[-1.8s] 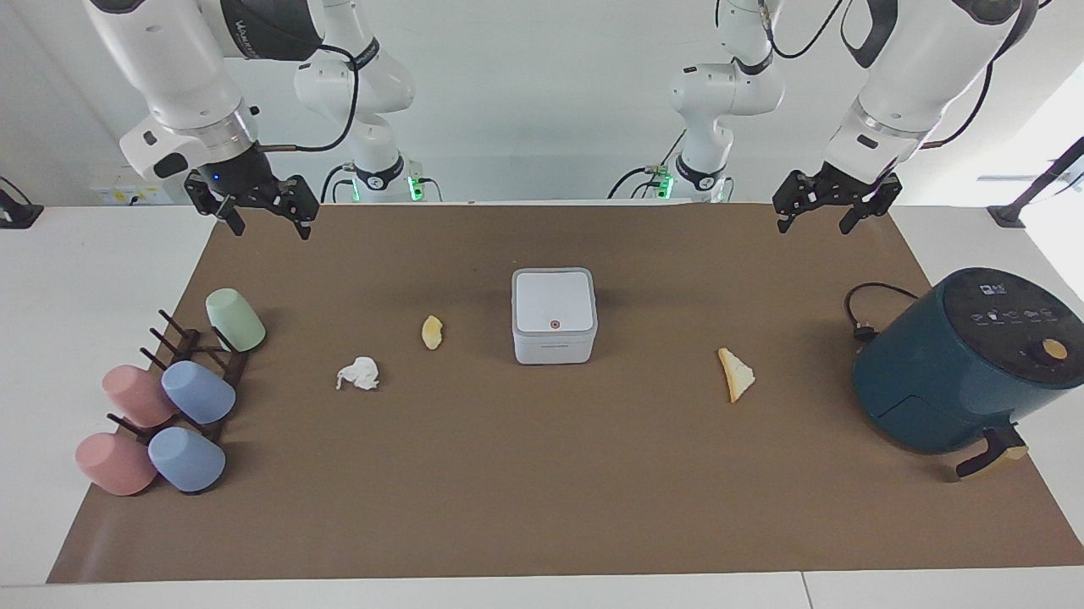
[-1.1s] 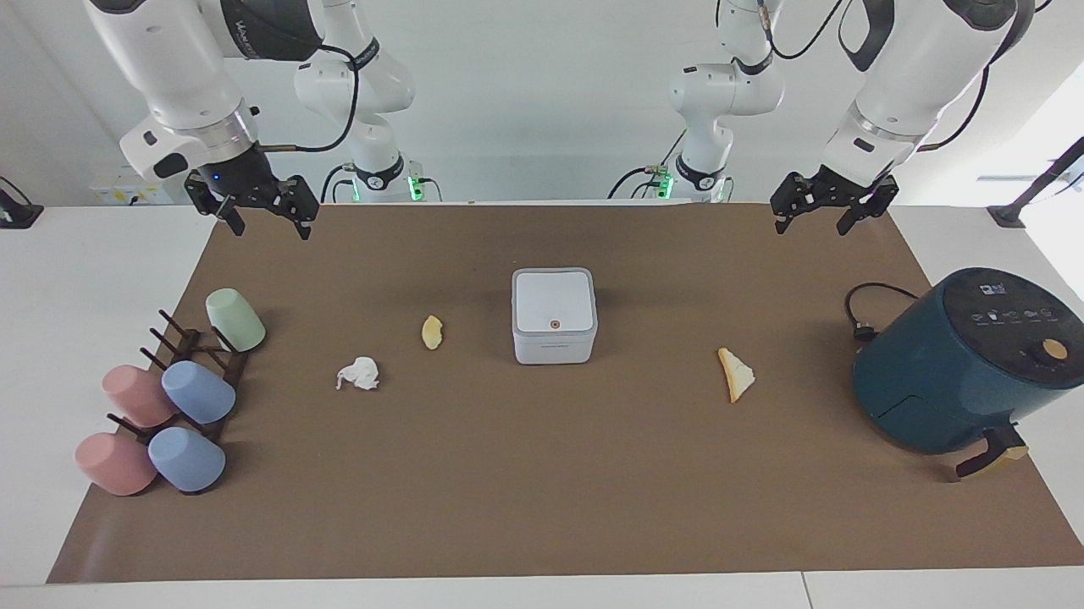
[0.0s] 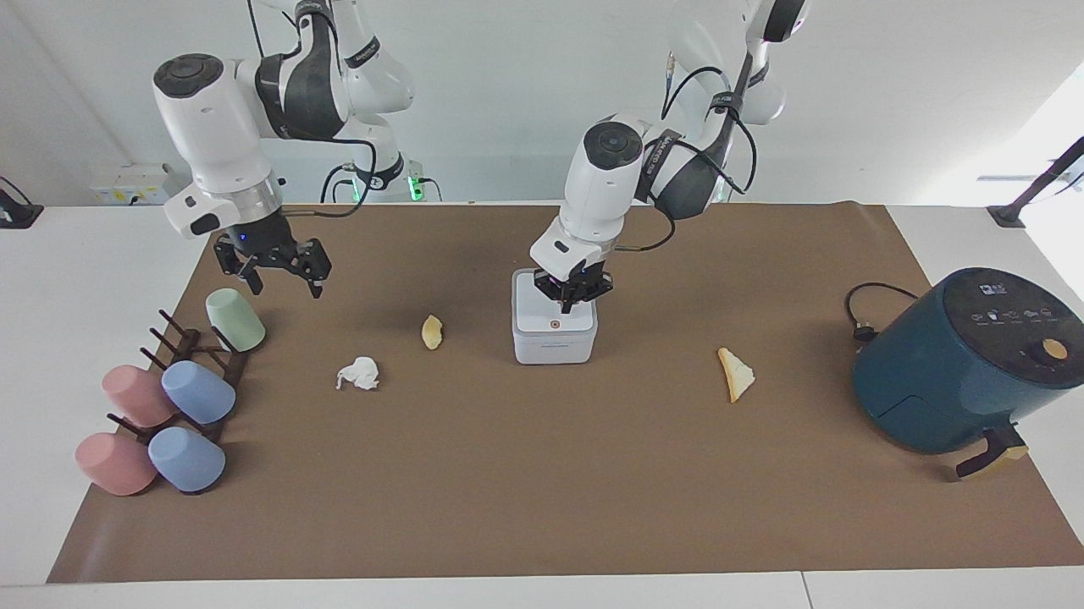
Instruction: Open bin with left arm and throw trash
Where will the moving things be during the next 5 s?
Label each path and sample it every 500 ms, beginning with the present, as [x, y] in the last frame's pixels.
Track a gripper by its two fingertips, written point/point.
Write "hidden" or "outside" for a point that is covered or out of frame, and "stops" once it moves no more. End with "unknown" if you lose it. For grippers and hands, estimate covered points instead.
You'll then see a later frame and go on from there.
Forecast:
crumpled white tissue: [357, 374] [357, 374] [357, 374] [357, 374] [359, 375] [363, 374] [388, 354] [470, 320] [529, 311] stops
robot's left gripper: [565, 311]/[565, 311] [558, 323]/[559, 323] [557, 328]/[557, 328] [556, 328]/[557, 328] [556, 329]/[556, 329] [566, 318]/[566, 318] [629, 299]/[629, 299] [712, 333]/[741, 337] [721, 352]/[768, 368] [717, 372]/[764, 388] [723, 378]/[765, 392]
robot's right gripper: [261, 291]/[316, 295] [299, 356]/[350, 356] [329, 372]/[377, 371] [335, 373]/[382, 371] [344, 376]/[377, 375] [361, 377]/[363, 377] [374, 355]/[376, 355] [474, 315]/[476, 315] [547, 305]/[548, 305] [532, 304]/[557, 306] [491, 304]/[540, 306]

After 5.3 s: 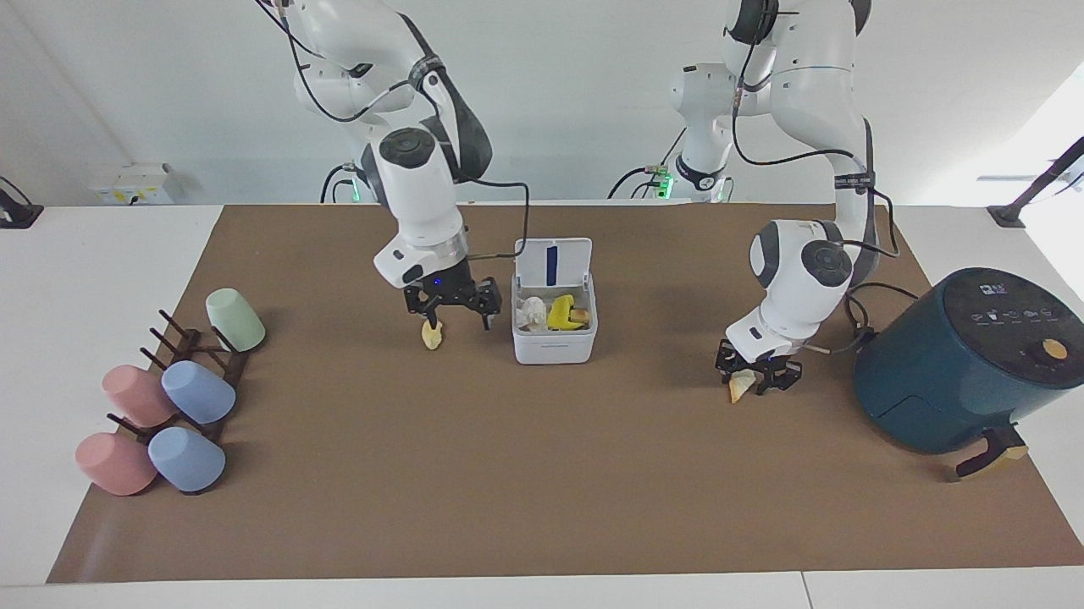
small yellow food scrap: [432, 332] [432, 332] [432, 332] [432, 332] [427, 333] [425, 322] [440, 286] [484, 280] [549, 290] [550, 288] [530, 317]
triangular bread piece: [740, 377] [749, 380] [750, 378] [683, 355] [597, 325] [567, 313] [548, 315] stops
robot's left gripper: [726, 382]/[761, 393] [740, 388]/[745, 390] [746, 385]/[750, 387] [685, 363]/[690, 363] [584, 328]/[589, 329] [564, 318]/[575, 320] [547, 307]/[593, 315] [658, 325]/[709, 325] [772, 315]/[823, 318] [800, 237]/[858, 240] [797, 242]/[855, 245]
robot's right gripper: [439, 326]/[488, 327] [414, 343]/[458, 342] [414, 338]/[457, 337] [409, 338]/[450, 335] [425, 340]/[434, 339] [423, 329]/[429, 329] [431, 286]/[438, 285] [476, 277]/[482, 277] [554, 295]/[559, 294] [548, 285]/[581, 283] [535, 283]/[584, 280]

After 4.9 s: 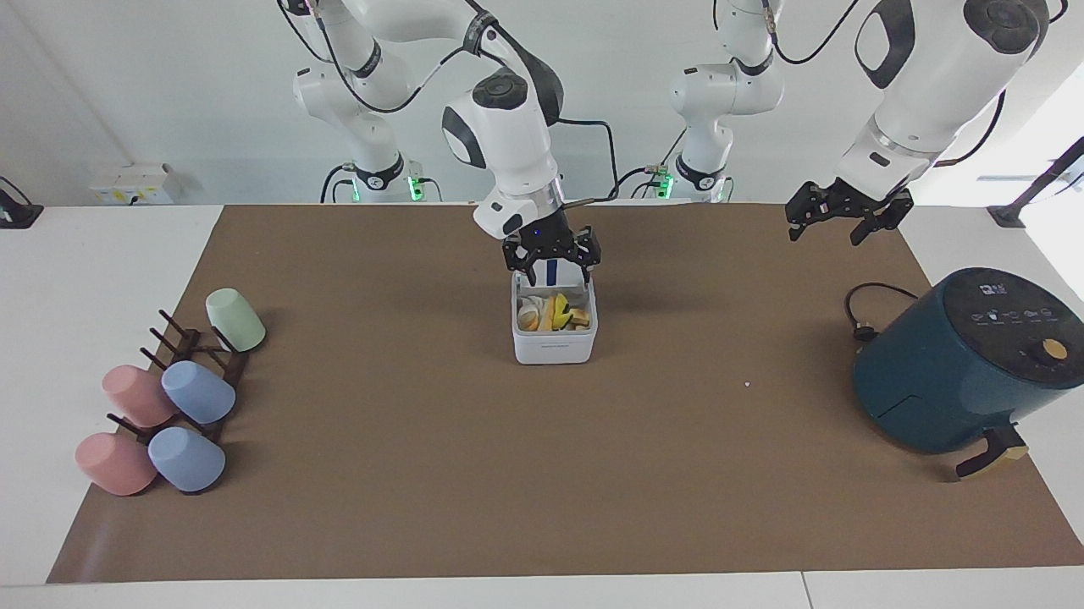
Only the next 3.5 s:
robot's right gripper: [536, 284]/[585, 281] [516, 281]/[567, 279] [427, 285]/[481, 286] [328, 279]/[385, 279] [269, 250]/[327, 250] [239, 227]/[298, 228] stops

